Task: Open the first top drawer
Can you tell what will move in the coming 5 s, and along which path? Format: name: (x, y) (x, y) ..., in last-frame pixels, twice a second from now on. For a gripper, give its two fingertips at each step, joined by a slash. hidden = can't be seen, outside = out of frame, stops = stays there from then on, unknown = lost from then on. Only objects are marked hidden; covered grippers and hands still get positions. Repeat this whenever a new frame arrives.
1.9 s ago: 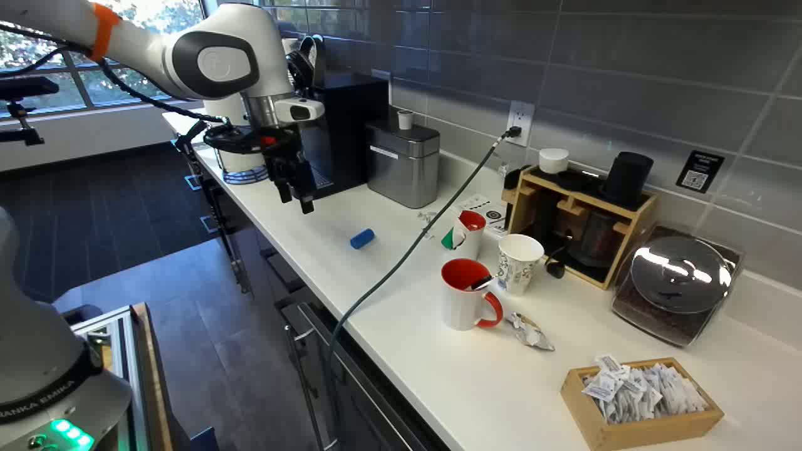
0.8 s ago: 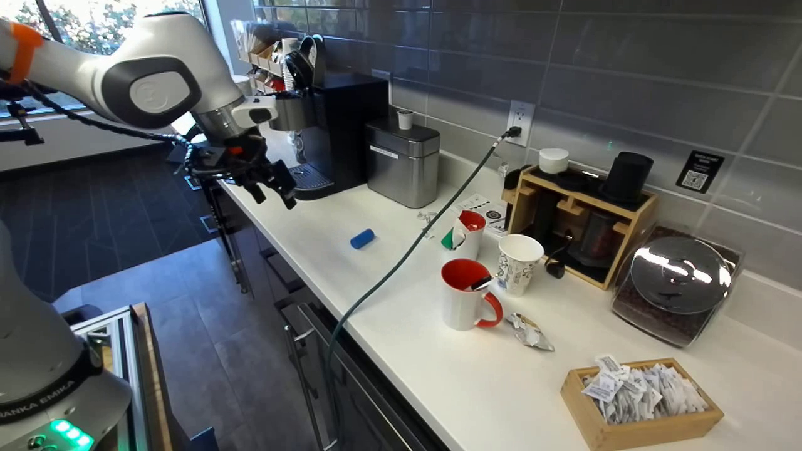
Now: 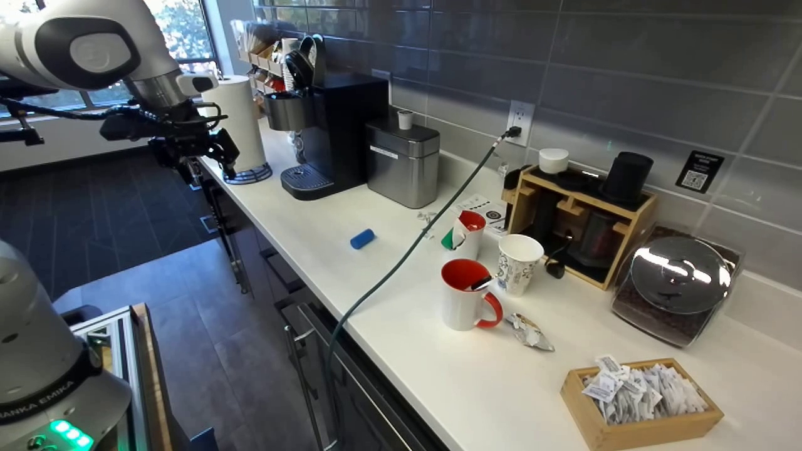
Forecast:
gripper: (234, 178)/(194, 183) (217, 176)/(175, 182) (185, 193)/(142, 202) (184, 229)/(145, 243) (212, 231)/(178, 247) (239, 248)/(206, 264) (240, 242)/(208, 258) (232, 246)/(200, 259) (239, 244)/(208, 261) (216, 260)/(184, 280) (218, 279)/(189, 300)

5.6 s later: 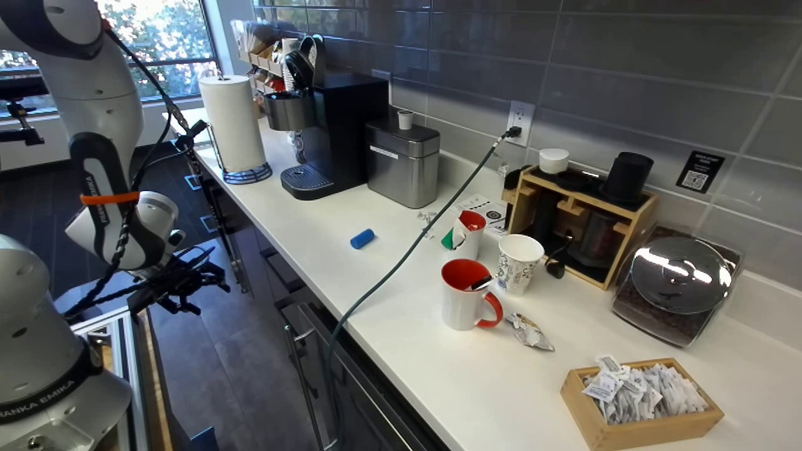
gripper: (228, 289)/(201, 310) (229, 281)/(203, 302) (237, 248)/(217, 271) (254, 247)/(236, 271) (264, 265)/(246, 288) (265, 265)/(247, 288) (265, 256)/(248, 280) (258, 248)/(243, 272) (258, 251)/(243, 276) (261, 253)/(246, 278) (269, 255)/(253, 280)

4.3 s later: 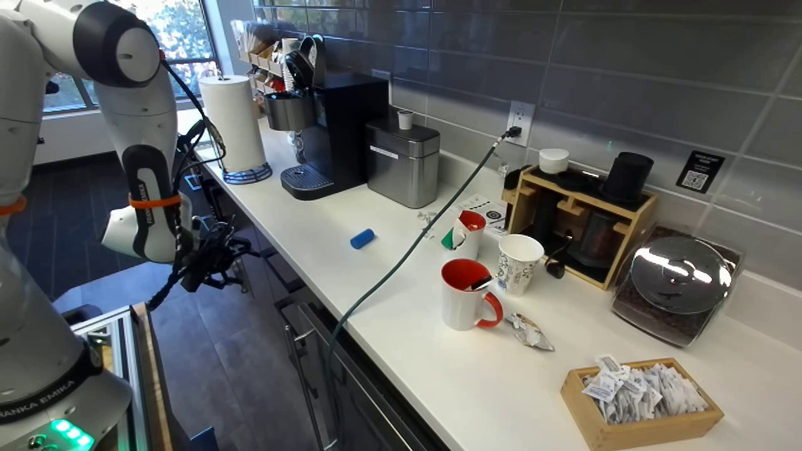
dark drawer with bar handle: (284, 274) (284, 274) (283, 275) (276, 278) (264, 285) (263, 286) (271, 279) stops
gripper: (258, 255)/(242, 279) (268, 253)/(253, 278) (268, 257)/(252, 282) (255, 270)/(235, 294) (227, 284)/(201, 309) (227, 290)/(196, 312) (245, 278)/(212, 296) (220, 267)/(187, 288) (222, 251)/(190, 273) (238, 235)/(211, 259) (240, 239)/(216, 265)

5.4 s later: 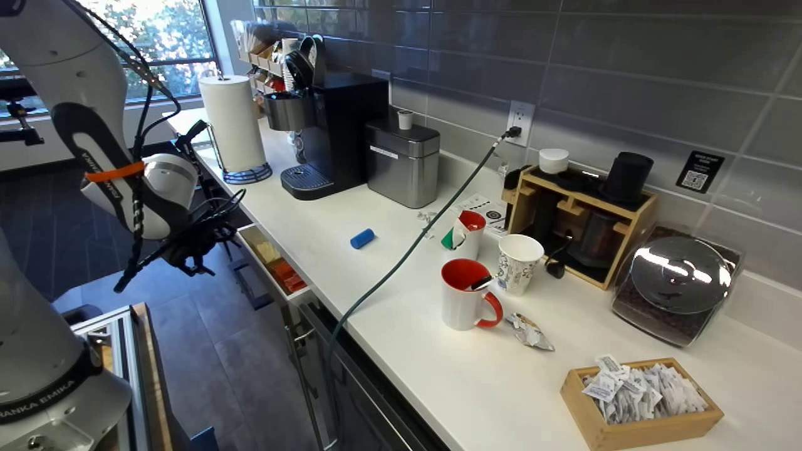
gripper: (238, 246)/(215, 272) (242, 240)/(220, 266) (241, 244)/(218, 270) (238, 249)/(215, 274) (226, 258)/(198, 281) (256, 252)/(228, 273) (274, 245)/(246, 267) (272, 251)/(244, 273) (266, 263)/(238, 285) (268, 267)/(239, 289) (271, 283)/(241, 303)

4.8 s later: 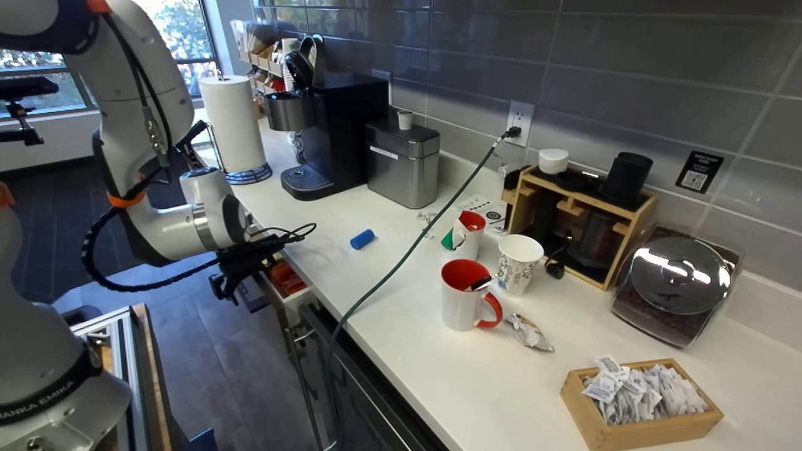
gripper: (268, 281)/(238, 302) (277, 285)/(247, 303) (278, 281)/(245, 298) (278, 274)/(244, 291) (278, 273)/(244, 289) (281, 261)/(249, 279) (290, 229)/(257, 250) (289, 212)/(256, 234) (287, 201)/(255, 224) (264, 192)/(227, 210) (243, 175)/(202, 186)

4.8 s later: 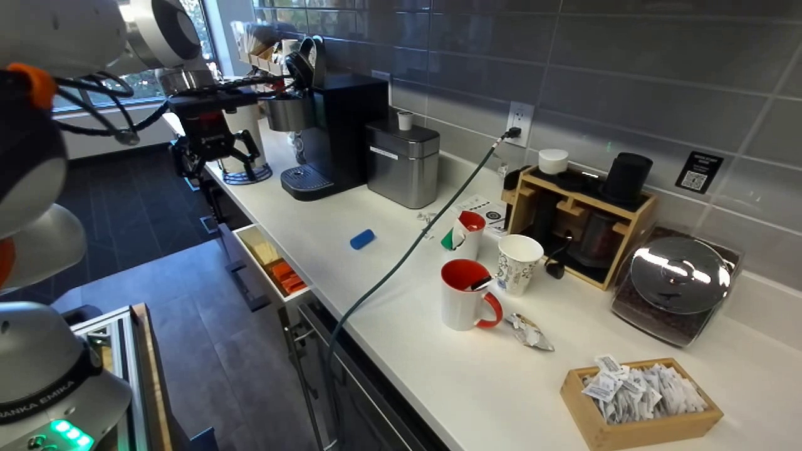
gripper: (254, 182)/(212, 196) (223, 171)/(188, 183) (225, 180)/(184, 191) (226, 179)/(182, 189) (226, 172)/(181, 181) (215, 178)/(176, 185) (198, 190)/(171, 193) (176, 203)/(160, 204) (176, 202)/(163, 199) (181, 221)/(174, 203) (212, 230)/(207, 213)

